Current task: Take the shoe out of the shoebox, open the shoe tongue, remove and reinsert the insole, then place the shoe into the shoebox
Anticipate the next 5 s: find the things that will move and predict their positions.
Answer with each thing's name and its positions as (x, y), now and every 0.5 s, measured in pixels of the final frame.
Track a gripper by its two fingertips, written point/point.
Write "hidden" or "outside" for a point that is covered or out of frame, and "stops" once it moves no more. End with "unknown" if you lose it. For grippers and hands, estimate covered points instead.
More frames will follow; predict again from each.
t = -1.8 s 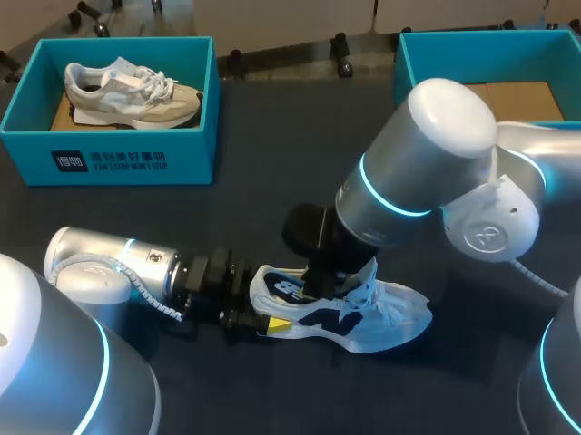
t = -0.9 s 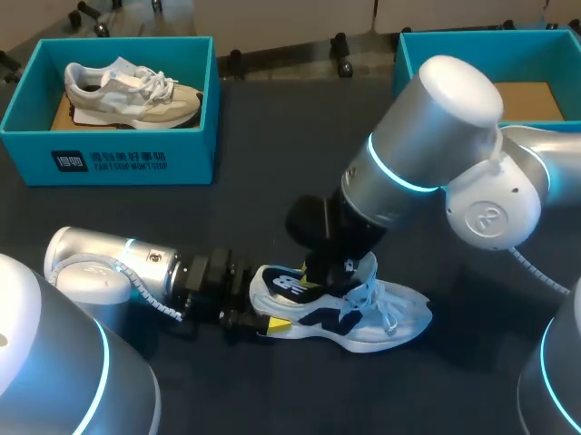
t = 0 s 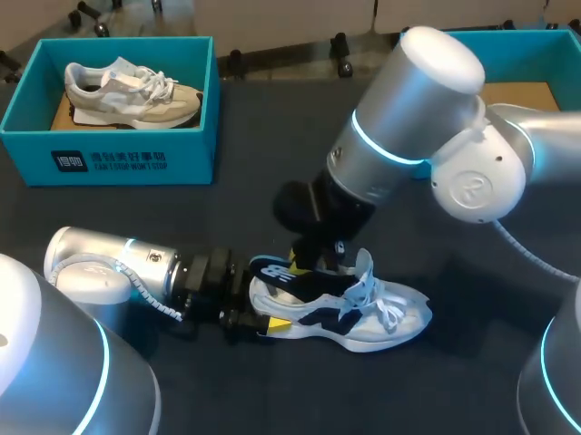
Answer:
robot's right gripper: (293, 272)/(293, 271) (288, 280)/(286, 268) (298, 288)/(297, 274) (316, 279)/(314, 265) (321, 274)/(318, 260) (315, 273)/(312, 257) (311, 275)/(306, 260) (307, 283)/(302, 269) (306, 287)/(302, 275) (304, 288)/(301, 277) (301, 288)/(300, 283)

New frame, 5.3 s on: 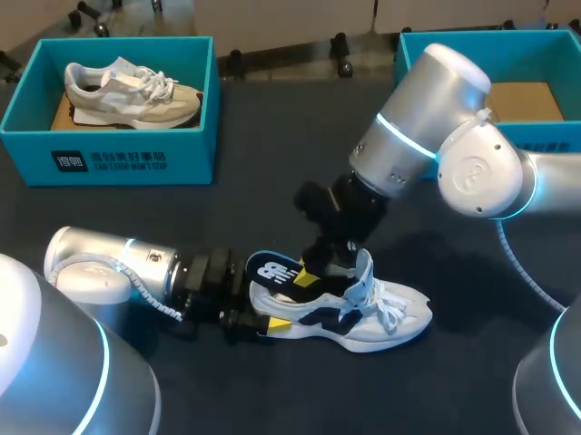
black insole with white logo: (325, 294) (318, 286) (309, 269) (305, 250) (315, 235) (313, 217) (316, 180) (341, 167) (353, 146) (360, 145) (360, 150)
robot's right gripper: (299, 284)/(299, 283) (292, 270)/(292, 269) (287, 259)/(287, 258) (280, 223)/(280, 222) (295, 210)/(295, 209) (289, 186)/(289, 185) (297, 156)/(297, 154) (328, 150)/(328, 149) (342, 121)/(342, 119) (353, 127)/(353, 125) (359, 118)/(359, 116)

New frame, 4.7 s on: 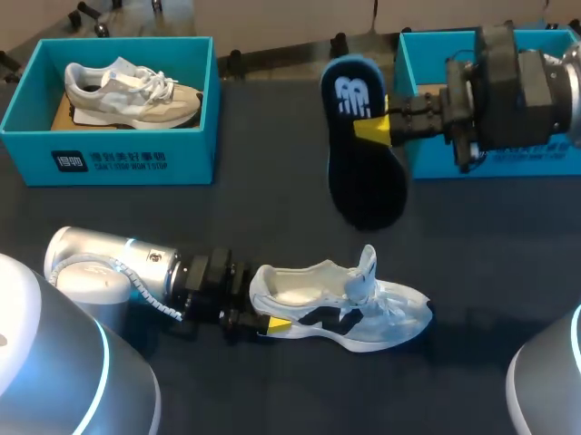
black insole with white logo: (363, 147) (359, 152) (379, 166) (386, 168) (398, 173) (403, 174) stops
robot's left gripper: (295, 289)/(290, 324) (295, 289)/(290, 324) (295, 289)/(290, 324) (295, 289)/(290, 324) (295, 289)/(290, 324) (296, 287)/(289, 325) (293, 282)/(285, 322) (286, 277)/(277, 318) (273, 270)/(262, 311) (260, 270)/(250, 311) (258, 263)/(248, 303)
robot's right gripper: (356, 123)/(356, 122) (358, 126)/(358, 125) (380, 136)/(380, 135) (384, 138)/(384, 138) (395, 145)/(395, 144) (400, 145)/(400, 145) stops

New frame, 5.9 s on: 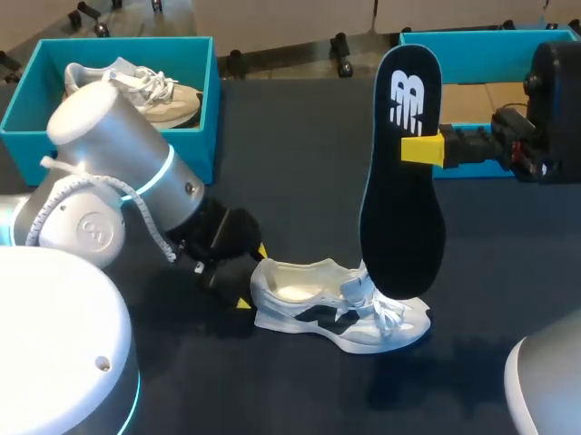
white sneaker with black side patch: (340, 306) (340, 306) (340, 306) (340, 306) (340, 306) (340, 306) (340, 306) (339, 304) (335, 300) (310, 304) (280, 316)
robot's left gripper: (262, 264)/(246, 306) (267, 262)/(251, 305) (270, 263)/(253, 305) (283, 256)/(266, 299) (303, 244)/(288, 288) (323, 252)/(311, 295) (327, 258)/(321, 287) (324, 272)/(323, 276) (320, 270)/(318, 273) (304, 269)/(302, 271) (283, 282)/(280, 283)

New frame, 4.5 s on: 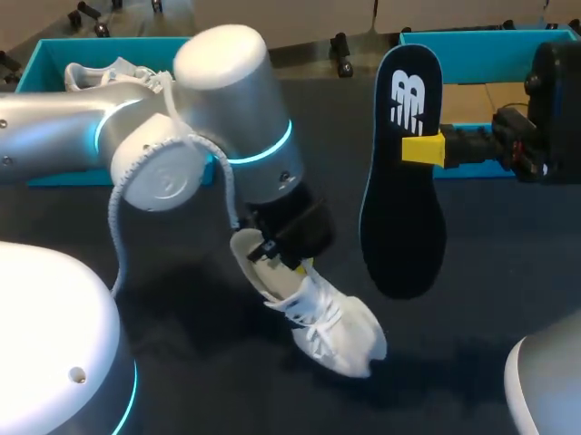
white sneaker with black side patch: (310, 304) (280, 316) (270, 326) (273, 335) (276, 343) (283, 343) (288, 341) stops
robot's left gripper: (304, 269)/(302, 271) (283, 282)/(280, 283) (276, 291)/(273, 292) (283, 307)/(280, 308) (293, 310)/(290, 311) (301, 313)/(298, 314) (311, 315)/(308, 315) (330, 312)/(305, 314) (356, 286)/(305, 296) (342, 243)/(295, 266) (326, 202)/(287, 236)

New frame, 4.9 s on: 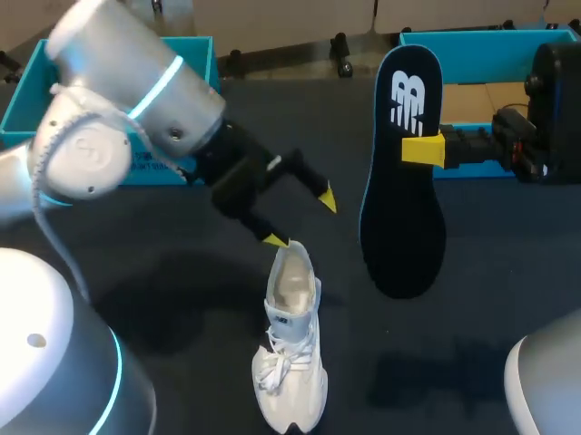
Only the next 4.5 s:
black insole with white logo: (403, 176) (403, 176) (403, 176) (403, 176) (410, 171) (436, 147) (430, 130) (415, 125) (396, 125) (393, 124)
robot's left gripper: (331, 210)/(289, 242) (310, 173)/(284, 212) (300, 175)/(279, 214) (290, 144)/(283, 186) (287, 137)/(285, 180) (286, 137)/(285, 180) (286, 137)/(285, 180) (285, 126)/(285, 170) (291, 119)/(292, 165) (290, 119)/(292, 165)
robot's right gripper: (401, 150)/(401, 149) (401, 150)/(401, 149) (401, 150)/(401, 149) (401, 150)/(401, 149) (404, 147)/(404, 146) (440, 111)/(440, 111) (427, 92)/(426, 92) (409, 90)/(409, 90) (391, 84)/(391, 85) (389, 89)/(389, 90)

